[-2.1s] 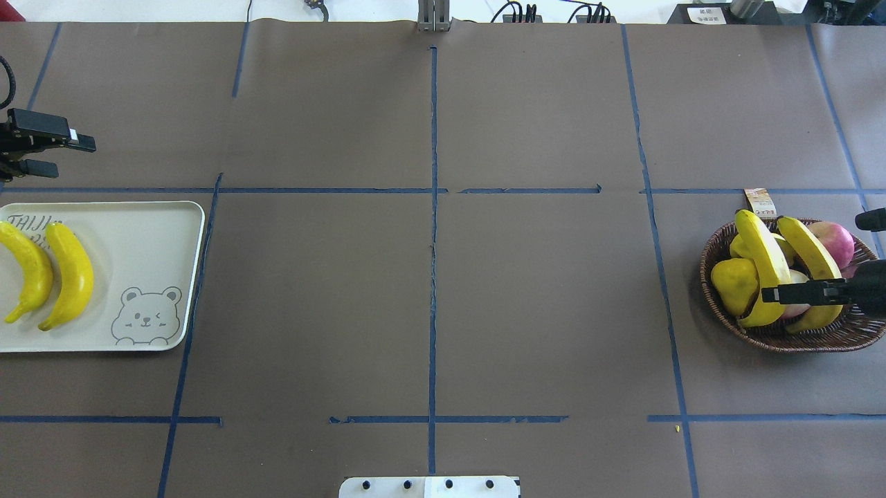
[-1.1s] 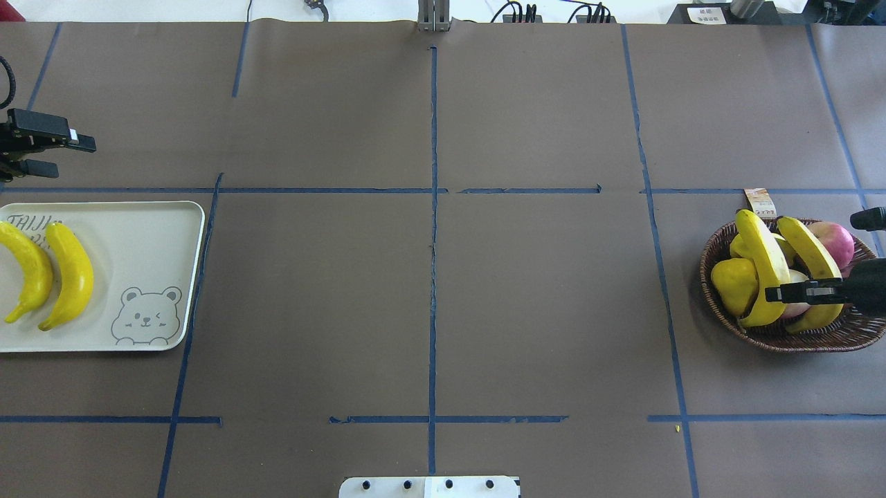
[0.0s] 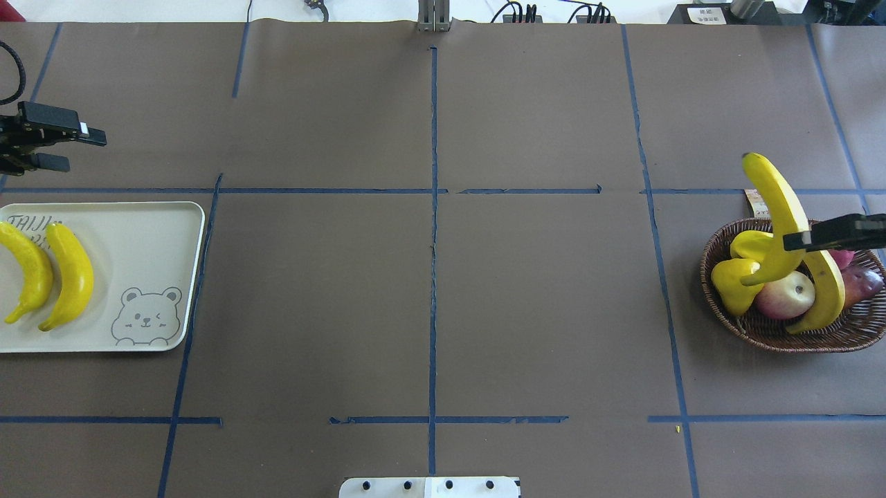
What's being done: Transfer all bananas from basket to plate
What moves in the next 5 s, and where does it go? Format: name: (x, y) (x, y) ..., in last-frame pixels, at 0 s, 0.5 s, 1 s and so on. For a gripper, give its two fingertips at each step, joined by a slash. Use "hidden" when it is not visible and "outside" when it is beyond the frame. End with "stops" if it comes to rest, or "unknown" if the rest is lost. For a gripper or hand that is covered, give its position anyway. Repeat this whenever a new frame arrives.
yellow banana: (781, 217) (624, 189) (530, 206) (459, 224) (441, 225) (439, 229) (436, 229) (414, 219) (294, 214) (153, 241) (115, 260)
robot's left gripper: (70, 164)/(105, 140) (158, 146)/(189, 110) (262, 146)/(294, 102) (358, 173)/(394, 130) (410, 211)/(447, 172) (435, 227)/(472, 193) (446, 216)/(460, 206) (428, 201)/(442, 191) (288, 178)/(302, 169) (159, 228)/(173, 220) (120, 245)/(135, 237)
robot's right gripper: (784, 245)/(797, 246) (622, 208)/(637, 212) (508, 230)/(524, 233) (447, 256)/(464, 258) (432, 258)/(451, 260) (431, 260)/(449, 262) (433, 261)/(453, 263) (432, 258)/(482, 264) (489, 246)/(539, 254) (515, 237)/(563, 247) (517, 237)/(566, 247)

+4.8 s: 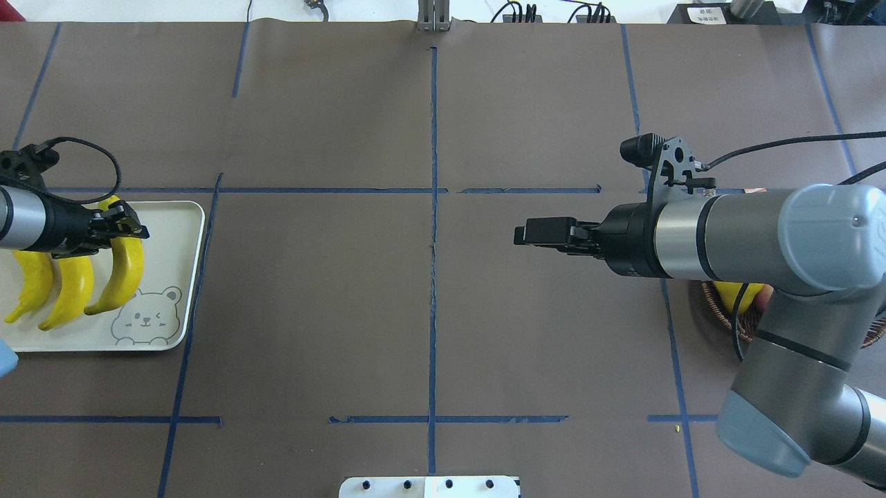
yellow banana: (123, 257) (106, 262) (113, 268) stops
yellow banana: hidden hidden hidden (820, 273) (820, 273) (820, 273) (820, 273) (820, 273) (820, 273) (830, 267) (850, 241)
robot's left gripper: (132, 241)/(146, 233) (112, 248)/(127, 241) (88, 253)/(131, 236) (81, 224)/(126, 205) (95, 211)/(140, 193) (106, 205)/(151, 186) stops
robot's right gripper: (516, 237)/(565, 247) (517, 237)/(566, 246) (534, 233)/(582, 243) (621, 230)/(669, 234) (765, 241)/(813, 233) (824, 279)/(865, 266) (835, 297)/(873, 285) (826, 295)/(862, 284) (821, 298)/(849, 288) (823, 299)/(838, 293) (875, 272)/(885, 269)

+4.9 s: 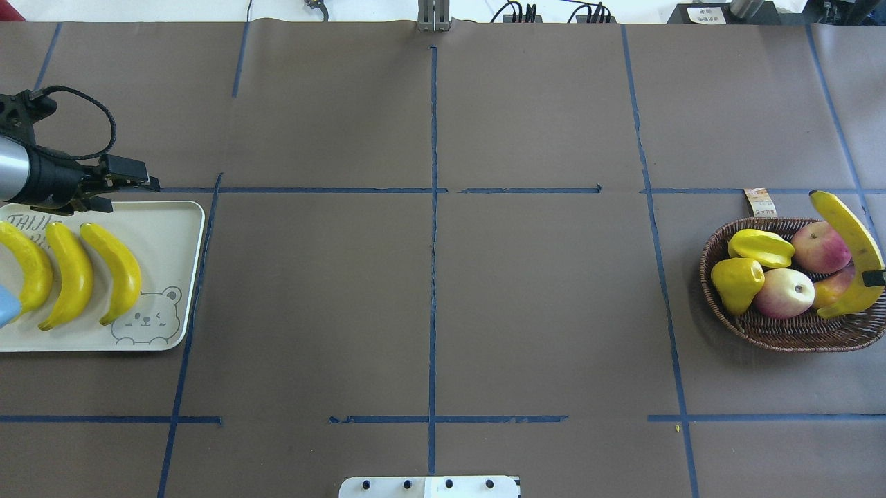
yellow banana: (856, 253) (831, 193) (685, 149) (544, 170) (471, 198) (446, 211) (435, 222) (435, 222) (438, 221) (395, 209) (301, 190)
robot's left gripper: (112, 206)/(156, 187) (120, 201)/(164, 183) (186, 196)/(227, 172) (286, 193)/(325, 165) (364, 199)/(404, 167) (397, 195)/(439, 162) (417, 196)/(460, 164) (428, 205)/(464, 179) (440, 198)/(455, 188) (420, 192)/(434, 181) (285, 165)/(299, 155)
robot's right gripper: (862, 279)/(873, 275) (845, 217)/(856, 216) (688, 167)/(702, 171) (538, 191)/(554, 196) (461, 225)/(479, 229) (439, 238)/(458, 242) (429, 250)/(448, 253) (428, 251)/(447, 253) (424, 249)/(456, 254) (429, 246)/(472, 253) (472, 241)/(513, 248)

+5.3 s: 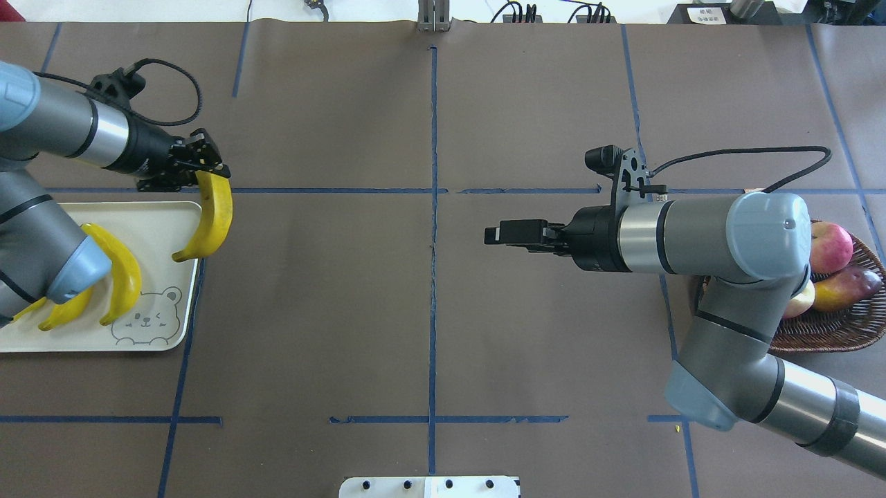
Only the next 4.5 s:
yellow banana: (212, 202) (157, 232) (161, 260) stops
robot's left gripper: (202, 188)/(216, 179) (153, 212)/(168, 204) (137, 228)/(171, 209) (118, 219)/(162, 199) outside/(49, 160) outside outside outside stops
robot's right gripper: (492, 234)/(533, 242) (547, 205)/(586, 217) (571, 185)/(612, 197) (637, 164)/(686, 165) (774, 147)/(828, 133) outside outside outside outside outside

